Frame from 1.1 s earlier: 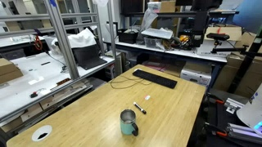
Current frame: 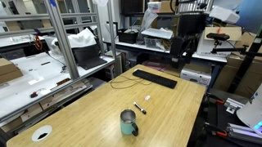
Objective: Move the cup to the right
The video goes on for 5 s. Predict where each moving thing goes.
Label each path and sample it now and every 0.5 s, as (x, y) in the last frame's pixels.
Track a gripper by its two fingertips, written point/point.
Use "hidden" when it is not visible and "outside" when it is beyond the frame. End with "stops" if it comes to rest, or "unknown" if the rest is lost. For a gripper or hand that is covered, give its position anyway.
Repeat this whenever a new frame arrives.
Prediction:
teal mug with black handle: (129, 122) (129, 122) (129, 122) (129, 122) (129, 122) (128, 123) (128, 123) (127, 123) (127, 116) (126, 107) (139, 97)
black two-finger robot gripper: (174, 67)/(188, 60) (162, 86)/(176, 77) (150, 105)/(163, 94) (140, 116)/(151, 104) (132, 121)/(141, 110) (128, 124)/(135, 115) (127, 126)/(132, 119) (126, 127)/(129, 123) (126, 120)/(128, 118) (125, 109)/(128, 107) (139, 98)/(141, 96)

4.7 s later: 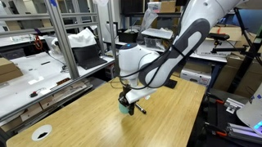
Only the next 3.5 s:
teal mug with black handle: (125, 104) (146, 93) (154, 92) (158, 95) (159, 97) stops
black two-finger robot gripper: (125, 106)/(128, 104) (145, 94)/(148, 92) (154, 92)/(157, 91) (158, 95)/(161, 94) (160, 97)/(162, 97) (157, 100)/(166, 100) (158, 99)/(172, 98) (160, 98)/(176, 96)

